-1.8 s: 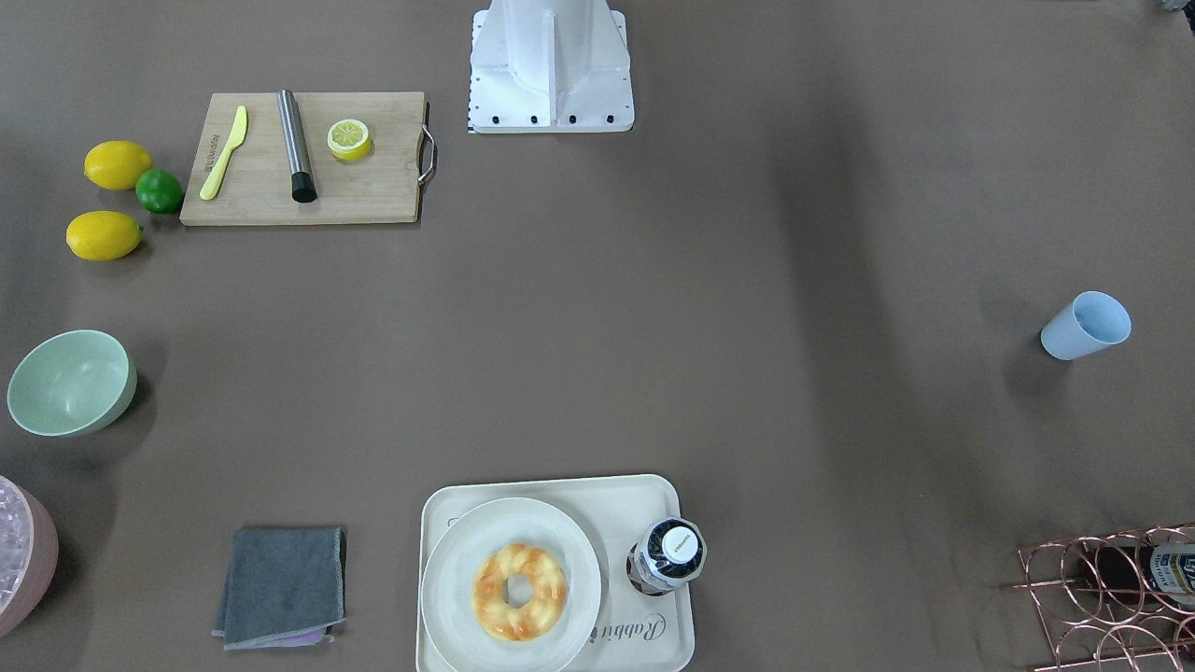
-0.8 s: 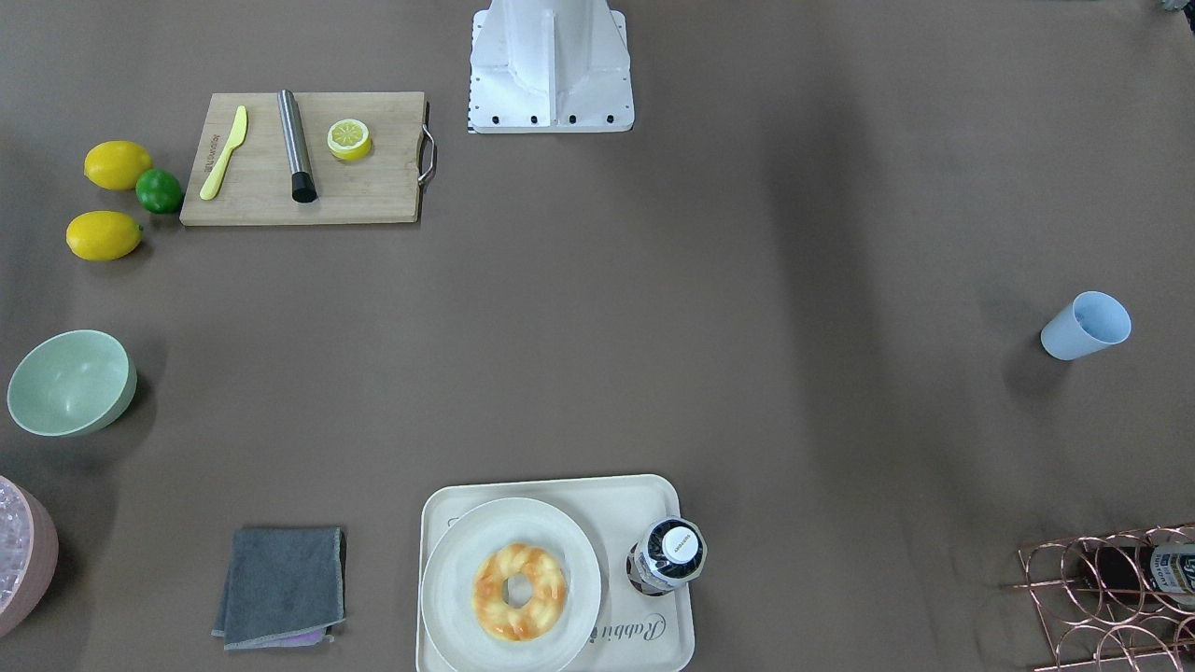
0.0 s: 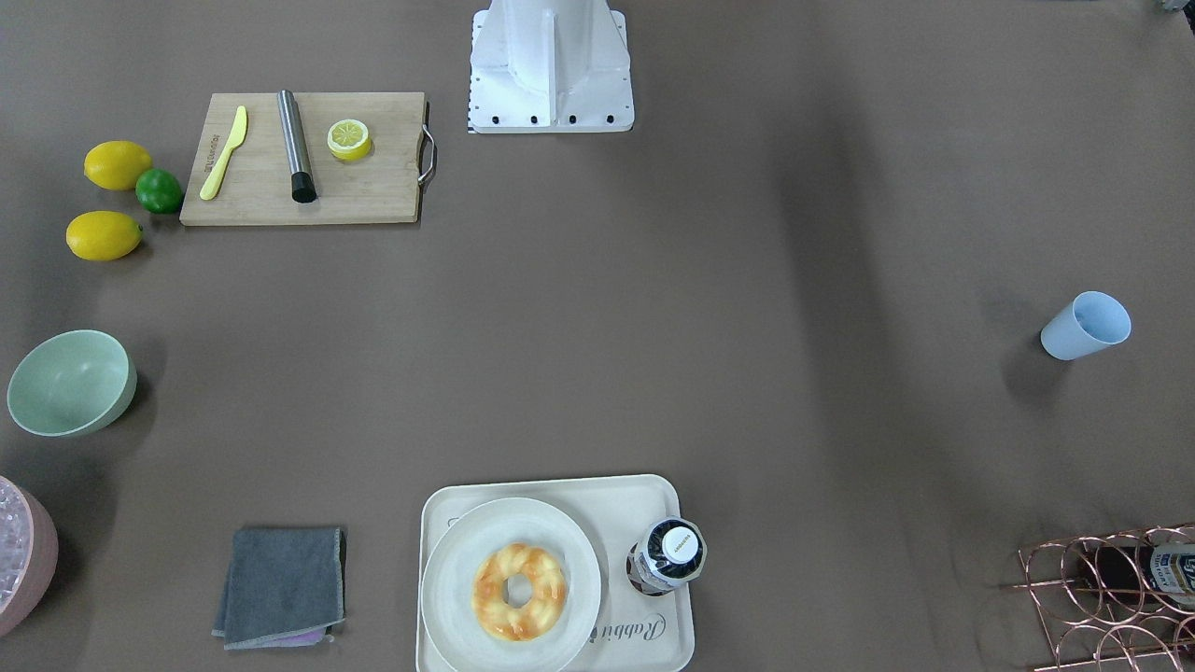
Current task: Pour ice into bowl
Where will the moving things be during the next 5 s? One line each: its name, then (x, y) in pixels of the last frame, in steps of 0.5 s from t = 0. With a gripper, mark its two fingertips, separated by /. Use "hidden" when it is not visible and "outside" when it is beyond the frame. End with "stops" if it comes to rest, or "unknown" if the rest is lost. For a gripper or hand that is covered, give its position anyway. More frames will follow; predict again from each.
green bowl: (71, 383) (71, 383) (71, 383) (71, 383) (72, 384) (78, 388) (87, 384) (100, 377) (117, 374) (142, 372) (237, 379)
robot's left gripper: outside outside outside/(1189, 264) outside/(1152, 291) (1165, 277)/(1117, 306) (1138, 280)/(1086, 309) (1132, 272)/(1082, 303) (1116, 276)/(1069, 306) (1105, 291)/(1060, 322) (1099, 295)/(1054, 327) (1102, 302)/(1057, 335)
robot's right gripper: outside outside (29, 386)/outside (33, 401)/outside (50, 403)/outside (41, 392)/(15, 394) (41, 380)/(37, 380) (51, 374)/(48, 375) (60, 364)/(56, 365) (81, 365)/(77, 366) (175, 368)/(170, 367)

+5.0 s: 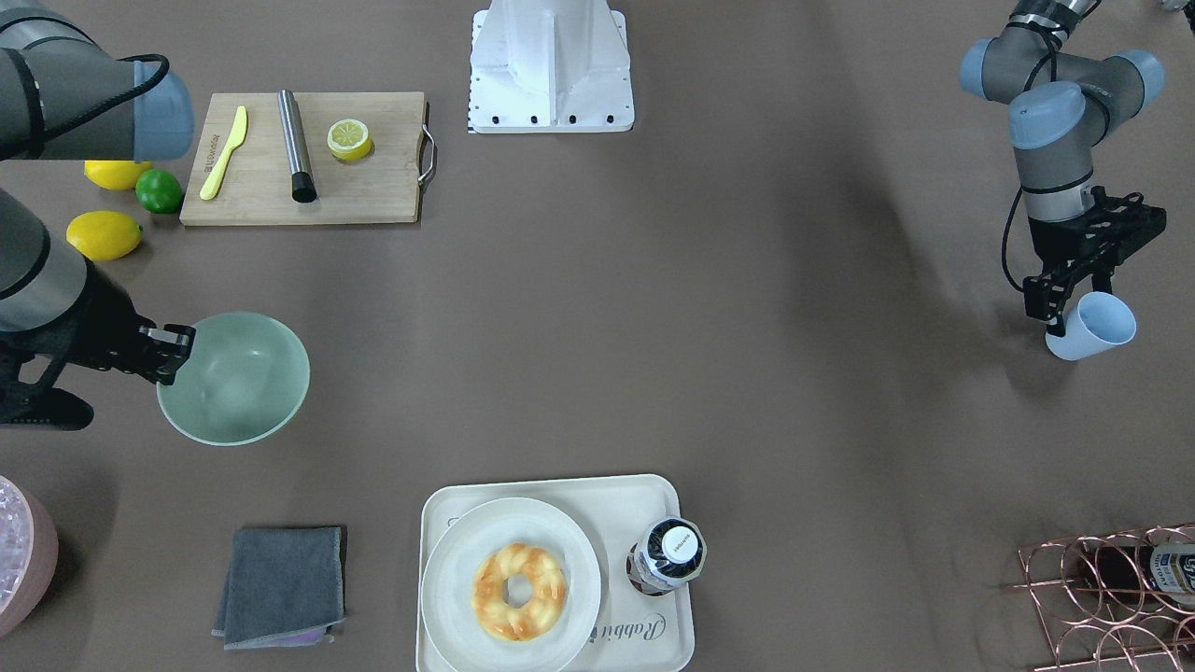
green bowl: (233, 379) (375, 373) (505, 361) (600, 342) (658, 330) (683, 327) stops
light blue cup: (1090, 327) (1098, 329) (1109, 331) (1119, 326) (1120, 305) (1126, 292) (1122, 290) (1109, 295) (1079, 299) (973, 303) (867, 305)
robot's left gripper: (1102, 302)/(1057, 335) (1109, 317)/(1066, 352) (1112, 329)/(1076, 359) (1120, 332)/(1088, 359) (1119, 308)/(1086, 337) (1123, 291)/(1090, 321) (1128, 284)/(1099, 316) (1114, 283)/(1087, 317) (1086, 300)/(1058, 335) (999, 311)/(969, 345) (853, 299)/(820, 330)
robot's right gripper: (171, 368)/(167, 367) (307, 365)/(303, 365) (453, 342)/(449, 341) (555, 318)/(551, 317) (613, 310)/(609, 309) (636, 318)/(632, 317) (638, 316)/(635, 316) (634, 329)/(618, 327) (617, 360)/(544, 357) (370, 407)/(274, 414) (70, 407)/outside

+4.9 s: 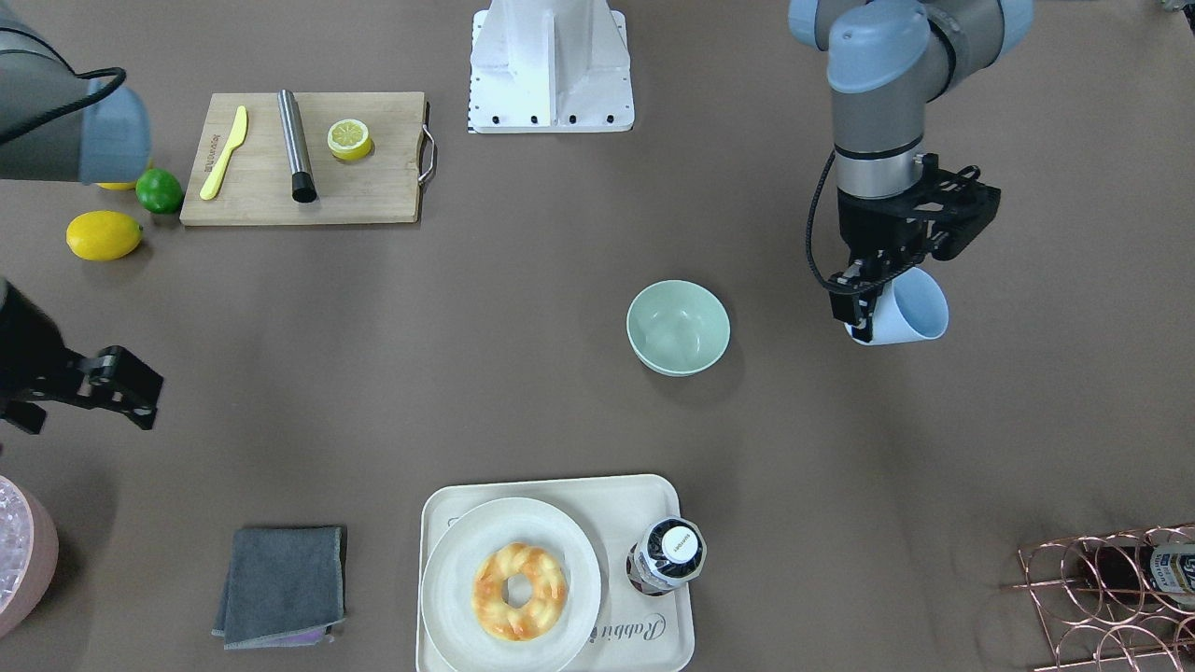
light blue cup: (898, 306) (794, 302) (698, 298) (661, 296) (625, 293) (607, 297) (616, 311) (630, 329) stops
robot's left gripper: (894, 305)/(862, 337) (758, 282)/(722, 309) (700, 303)/(666, 327) (653, 295)/(622, 316) (614, 283)/(587, 303) (596, 295)/(576, 316) (605, 309)/(593, 333) (617, 328)/(618, 352) (614, 337)/(624, 358) (610, 336)/(625, 356) (611, 330)/(630, 347)
robot's right gripper: (147, 411)/(45, 415) outside outside outside outside stops

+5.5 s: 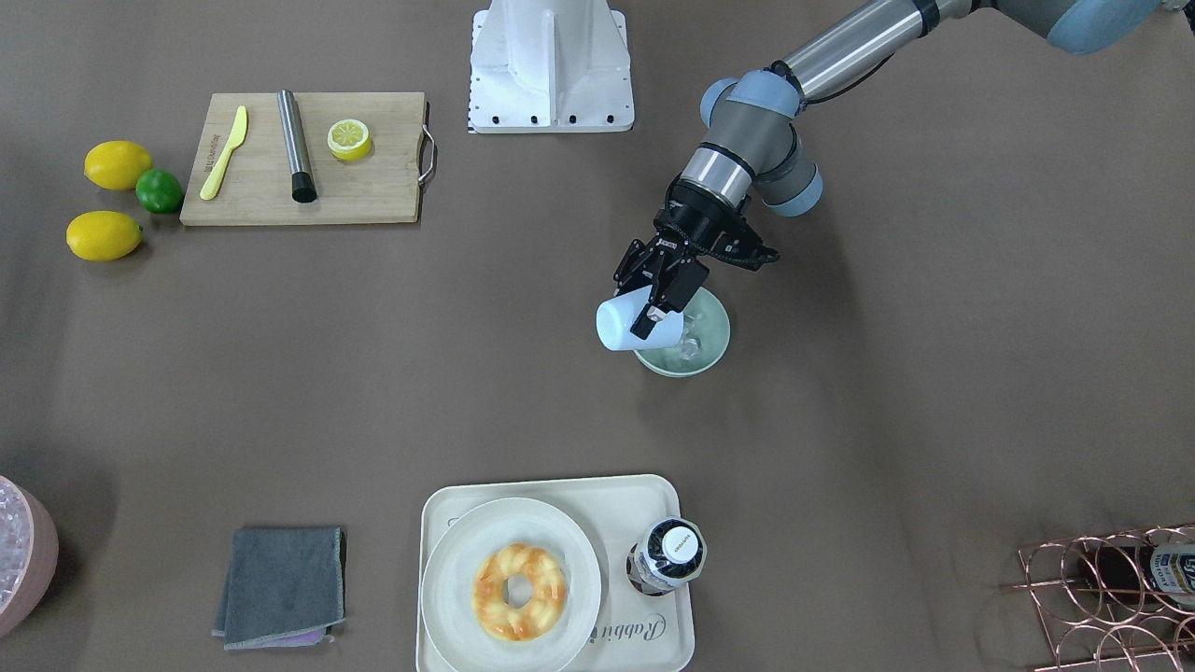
light blue cup: (640, 319) (656, 319) (672, 319) (716, 325) (845, 344) (969, 348) (1059, 329) (1102, 308) (1133, 287) (1147, 277) (1132, 284)
robot's left gripper: (611, 321)/(634, 335) (613, 319)/(639, 331) (619, 328)/(638, 341) (689, 327)/(707, 341) (809, 353)/(824, 367) (960, 358)/(970, 377) (1046, 336)/(1042, 360) (1112, 300)/(1095, 325) (1153, 275)/(1126, 305) (1140, 279)/(1111, 309) (1126, 284)/(1097, 314)
robot's right gripper: outside outside outside outside outside outside outside outside outside outside (29, 400)/outside

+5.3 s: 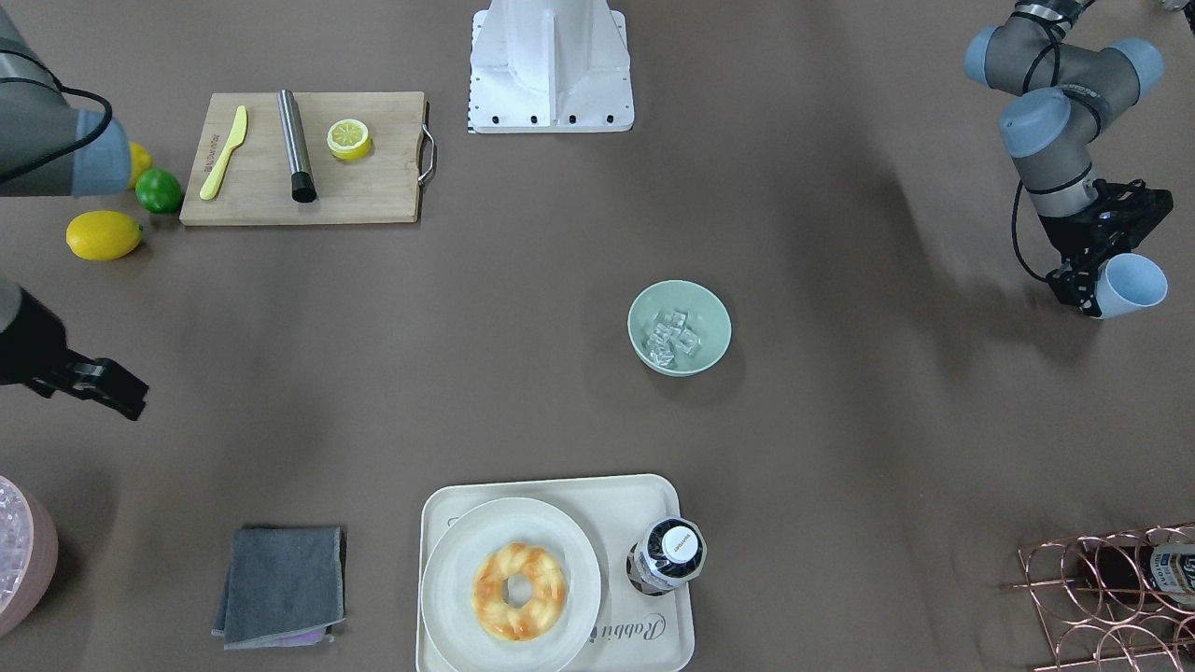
green bowl: (678, 329) (678, 329) (678, 329) (678, 329) (678, 329) (678, 329) (660, 333) (609, 345) (558, 358) (437, 363) (199, 354)
clear ice cubes: (672, 338) (672, 338) (672, 338) (672, 338) (672, 338) (672, 338) (655, 342) (606, 354) (557, 366) (443, 369) (220, 359)
robot's left gripper: (1125, 284)/(1095, 315) (1123, 277)/(1084, 316) (1125, 265)/(1082, 303) (1153, 250)/(1106, 289) outside/(1177, 266) outside outside outside outside outside outside
robot's right gripper: (129, 402)/(51, 382) (350, 379)/(273, 359) (529, 315)/(459, 300) (634, 299)/(566, 292) (662, 309)/(595, 310) (661, 327)/(600, 330) (638, 336)/(623, 336) (634, 342)/(631, 342) (584, 364)/(580, 364) (365, 374)/(361, 375) (105, 363)/(101, 364)

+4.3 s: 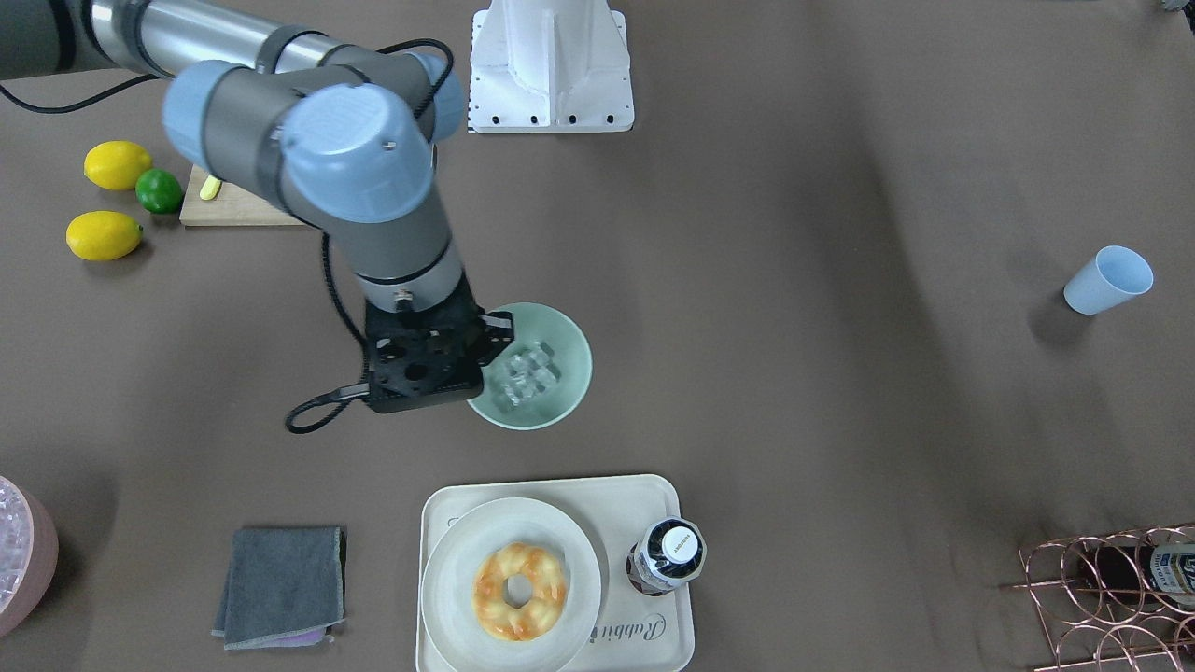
green bowl: (527, 366) (288, 357) (50, 349) hidden hidden hidden hidden hidden hidden hidden hidden
clear ice cubes: (527, 373) (303, 363) (80, 353) hidden hidden hidden hidden hidden hidden hidden hidden
robot's right gripper: (462, 375)/(458, 375) (194, 369)/(190, 371) outside outside outside outside outside outside outside outside outside

